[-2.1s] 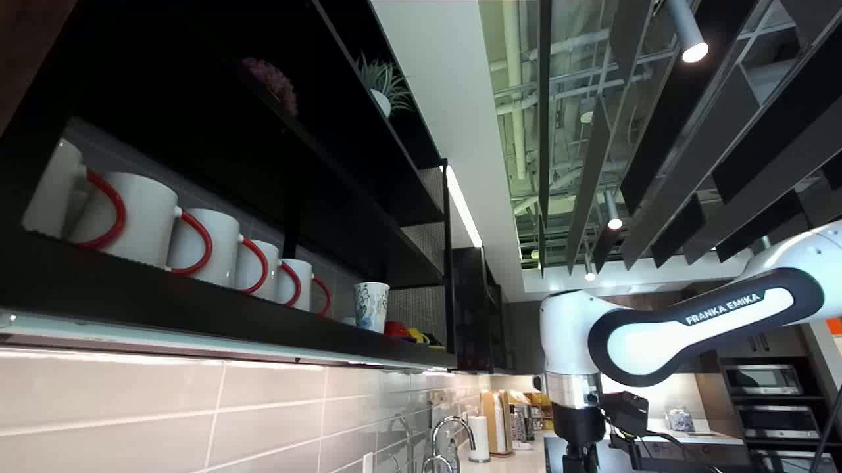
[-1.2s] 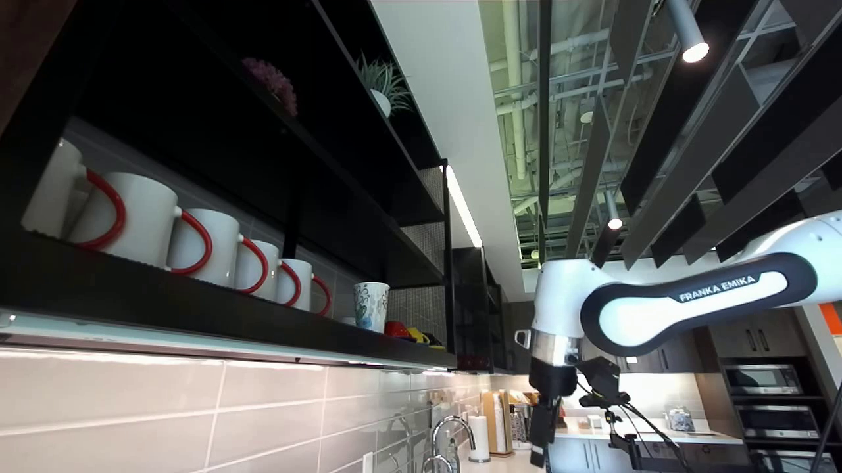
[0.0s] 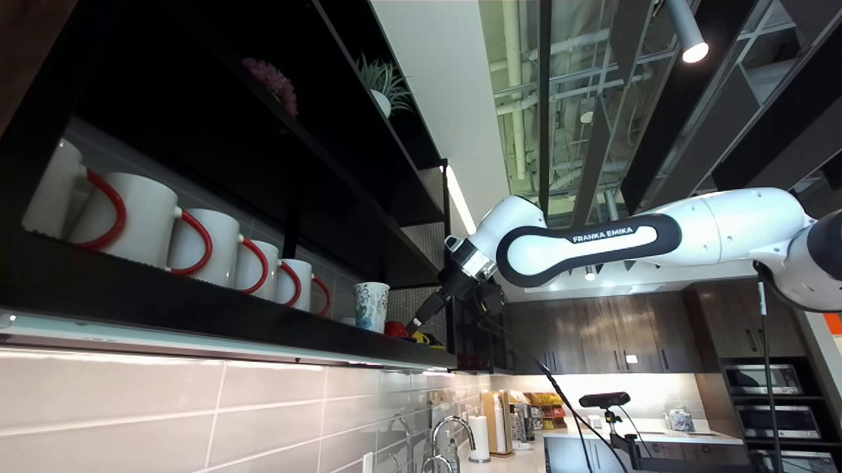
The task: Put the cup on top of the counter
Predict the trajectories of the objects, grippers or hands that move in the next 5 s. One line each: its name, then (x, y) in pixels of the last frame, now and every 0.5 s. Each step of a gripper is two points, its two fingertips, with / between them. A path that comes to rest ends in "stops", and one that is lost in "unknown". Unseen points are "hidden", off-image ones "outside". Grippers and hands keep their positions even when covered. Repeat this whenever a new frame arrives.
gripper: (421, 321)/(409, 331) (424, 321)/(410, 328) (419, 313)/(403, 319) (417, 311)/(399, 313) (411, 319)/(390, 318) (404, 325)/(383, 324) (396, 328)/(375, 327) (390, 331)/(368, 330) (385, 332)/(363, 330) (377, 333)/(360, 331) (375, 333)/(360, 331)

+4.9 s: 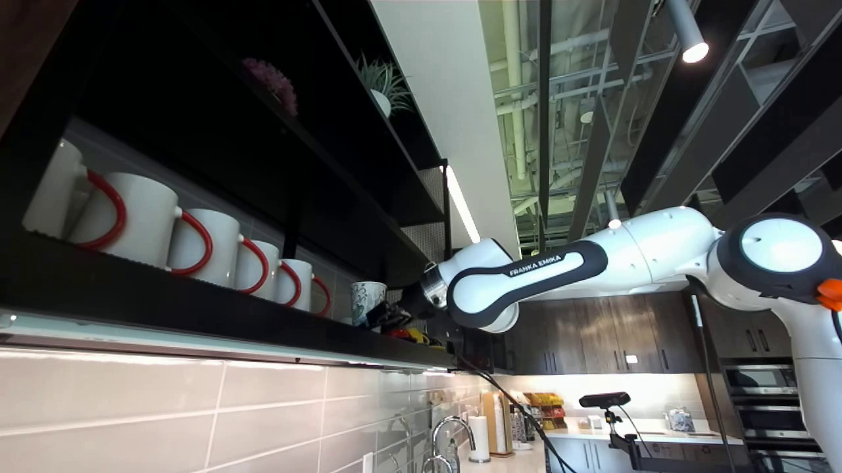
patterned paper cup: (368, 307) (373, 306) (379, 305) (392, 316) (405, 327) (415, 342) (413, 371) (407, 427) (404, 472) hidden hidden
gripper: (375, 333)/(360, 331) (379, 331)/(364, 329) (385, 329)/(371, 327) (399, 330)/(384, 327) (417, 340)/(402, 338) (428, 363)/(414, 361) (428, 372)/(413, 371) (419, 472)/outside outside outside outside

